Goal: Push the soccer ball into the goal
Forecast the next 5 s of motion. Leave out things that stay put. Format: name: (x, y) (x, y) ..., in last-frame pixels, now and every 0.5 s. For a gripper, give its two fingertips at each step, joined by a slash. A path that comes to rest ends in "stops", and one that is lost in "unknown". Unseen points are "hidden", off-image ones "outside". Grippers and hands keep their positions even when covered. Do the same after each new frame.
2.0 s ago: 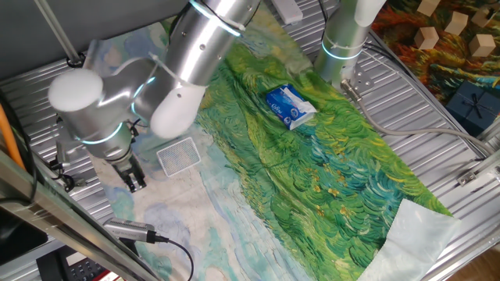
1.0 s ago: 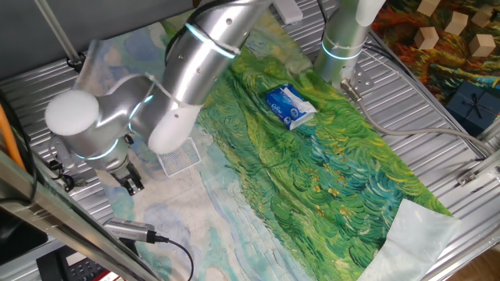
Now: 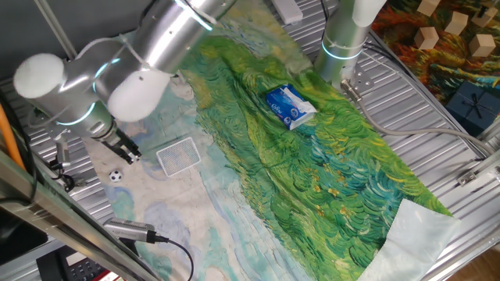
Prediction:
gripper: (139, 160)/(139, 160) (141, 159)/(141, 159) (130, 172)/(130, 172) (123, 181)/(123, 181) (126, 180)/(126, 180) (122, 185)/(122, 185) (125, 183)/(125, 183) (140, 157)/(140, 157) (145, 150)/(145, 150) (152, 147)/(152, 147) (166, 147)/(166, 147)

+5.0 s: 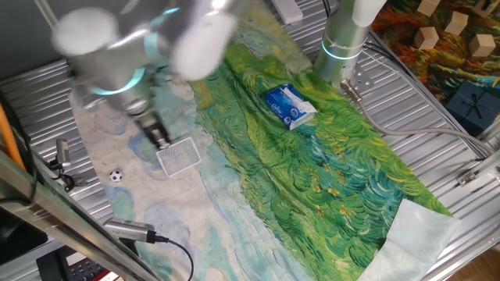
gripper: (167, 147)/(167, 147) (164, 155)/(164, 155) (155, 166)/(155, 166) (143, 176)/(143, 176) (135, 184)/(135, 184) (131, 188)/(131, 188) (128, 189)/(128, 189) stops

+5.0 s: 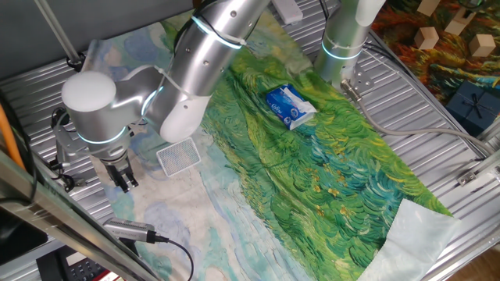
small black and white soccer ball: (116, 176) (116, 176) (116, 176) (116, 176) hidden hidden hidden (161, 130) (168, 130) (174, 129) (175, 128)
gripper: (127, 190)/(127, 190) (128, 189)/(128, 189) (128, 189)/(128, 189) (128, 189)/(128, 189) (121, 194)/(121, 194) (115, 191)/(115, 191) (137, 167)/(137, 167) (133, 166)/(133, 166) (141, 154)/(141, 154) (157, 146)/(157, 146) (151, 164)/(151, 164)

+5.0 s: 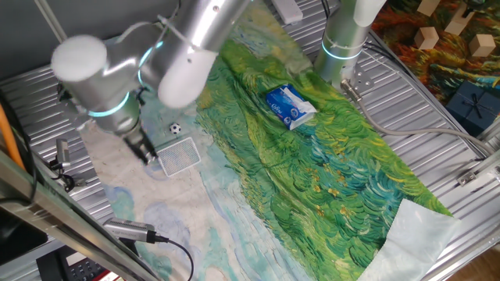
gripper: (151, 164)/(151, 164) (146, 185)/(146, 185) (157, 177)/(157, 177) (161, 173)/(161, 173) (167, 162)/(167, 162) (171, 146)/(171, 146) stops

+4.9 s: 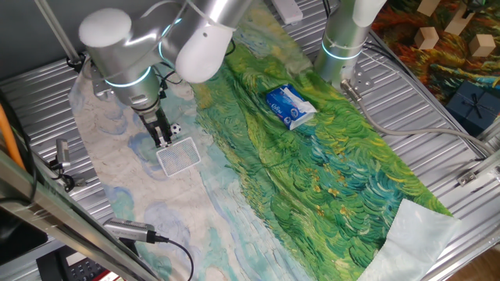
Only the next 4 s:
small black and white soccer ball: (175, 128) (175, 128) (175, 128) (175, 128) (177, 132) (182, 145) (185, 155) stops
gripper: (169, 147)/(169, 147) (173, 125)/(173, 125) (178, 108)/(178, 108) (172, 112)/(172, 112) (173, 124)/(173, 124) (162, 143)/(162, 143) (158, 144)/(158, 144) (162, 140)/(162, 140) (161, 141)/(161, 141)

